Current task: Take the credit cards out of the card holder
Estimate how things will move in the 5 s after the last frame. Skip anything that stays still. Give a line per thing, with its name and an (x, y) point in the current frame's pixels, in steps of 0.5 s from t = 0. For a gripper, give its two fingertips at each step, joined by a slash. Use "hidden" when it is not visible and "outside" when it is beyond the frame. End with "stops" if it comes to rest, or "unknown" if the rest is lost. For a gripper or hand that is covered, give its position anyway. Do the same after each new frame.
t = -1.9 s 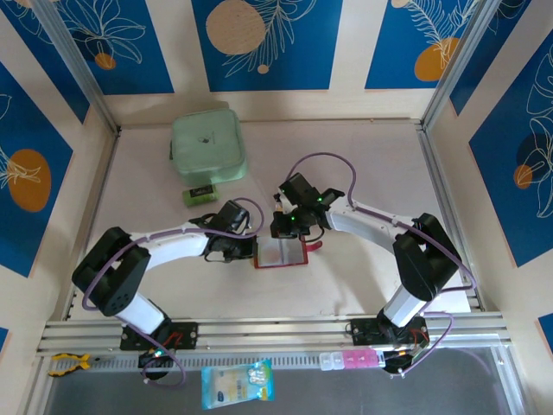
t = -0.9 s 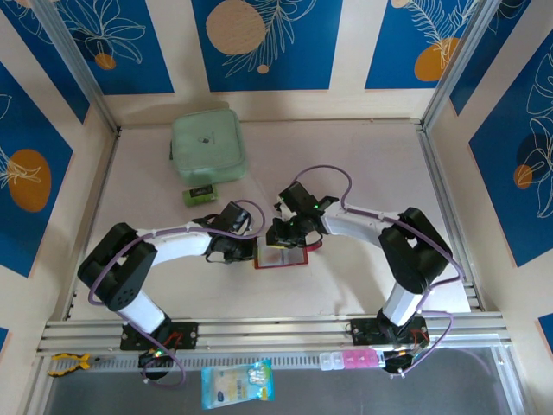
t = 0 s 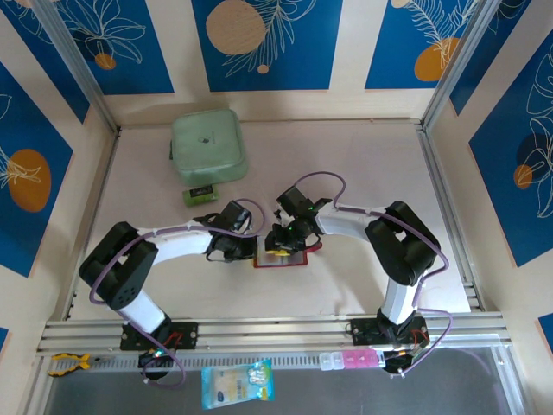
robot's left gripper: (254, 254)/(254, 254) (254, 254)/(254, 254) (251, 254)/(251, 254) (256, 246)/(259, 245) (263, 249)/(270, 247) (266, 250)/(271, 248) (270, 248)/(275, 246) (279, 242)/(288, 239) (288, 243)/(298, 241) (284, 242)/(294, 240) (261, 246)/(268, 244)
robot's right gripper: (269, 250)/(277, 252) (274, 249)/(281, 250) (277, 251)/(282, 252) (279, 251)/(284, 253) (279, 251)/(283, 253) (278, 251)/(282, 253) (279, 242)/(284, 245) (291, 235)/(296, 237) (302, 234)/(308, 237) (298, 234)/(305, 238) (284, 242)/(290, 245)

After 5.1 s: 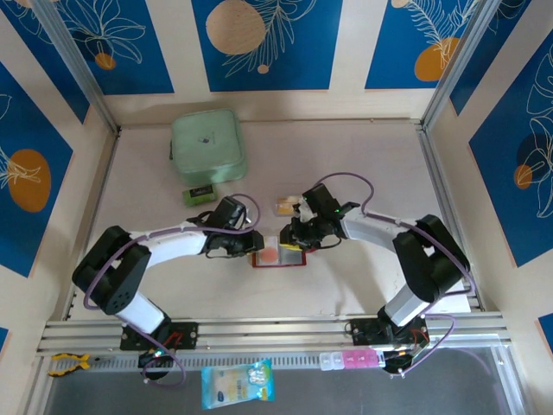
robot's right gripper: (281, 243)/(286, 245) (279, 248)/(284, 250) (281, 250)/(285, 252) (281, 249)/(285, 250) (276, 246)/(282, 248) (274, 246)/(280, 248) (274, 247)/(277, 248) (272, 246)/(275, 248) (276, 246)/(280, 247) (277, 245)/(282, 246) (281, 241)/(286, 242)

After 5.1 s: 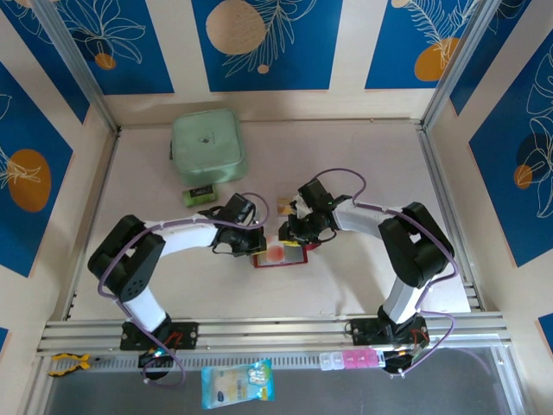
first red and white card: (276, 249) (276, 249) (275, 249) (275, 249) (275, 248) (281, 247) (291, 239) (298, 225) (301, 206) (293, 185) (292, 186)
robot's right gripper: (281, 241)/(286, 242) (280, 243)/(286, 245) (281, 245)/(287, 247) (280, 246)/(285, 248) (282, 247)/(284, 247) (288, 244)/(289, 244) (297, 237)/(297, 237) (304, 222)/(304, 222) (307, 203)/(307, 203) (298, 179)/(298, 179) (297, 182)/(298, 181)

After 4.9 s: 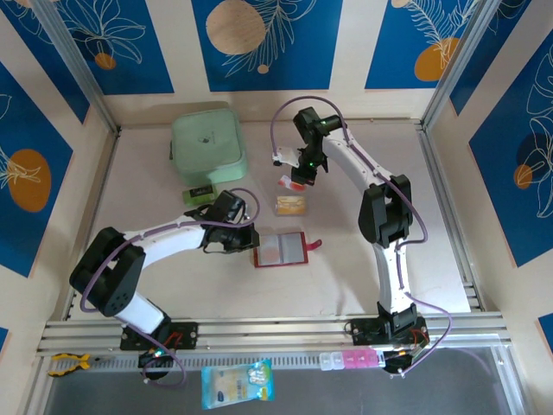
robot's right gripper: (297, 181)/(297, 181) (299, 181)/(300, 177) (298, 183)/(300, 181) (289, 208)/(291, 208) (278, 224)/(280, 225) (276, 234)/(280, 235) (273, 239)/(279, 241) (271, 245)/(276, 246) (268, 248)/(272, 249) (270, 249)/(275, 250) (274, 247)/(278, 248)

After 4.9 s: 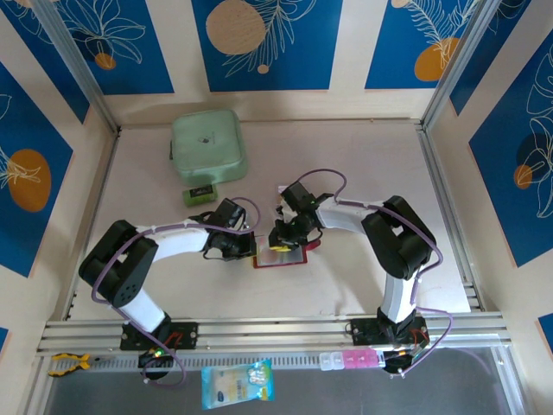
robot's left gripper: (254, 254)/(254, 253) (252, 251)/(253, 251) (260, 246)/(263, 245) (264, 247)/(269, 246) (267, 249)/(271, 247) (268, 248)/(272, 246) (276, 243)/(282, 241) (290, 244)/(299, 242) (288, 245)/(298, 243) (269, 250)/(275, 248) (259, 250)/(260, 249)
robot's right gripper: (273, 247)/(278, 248) (276, 248)/(281, 249) (278, 248)/(281, 249) (278, 248)/(281, 249) (277, 248)/(280, 249) (278, 247)/(281, 248) (290, 232)/(293, 233) (305, 228)/(309, 230) (304, 231)/(308, 233) (290, 242)/(293, 243) (282, 244)/(285, 245)

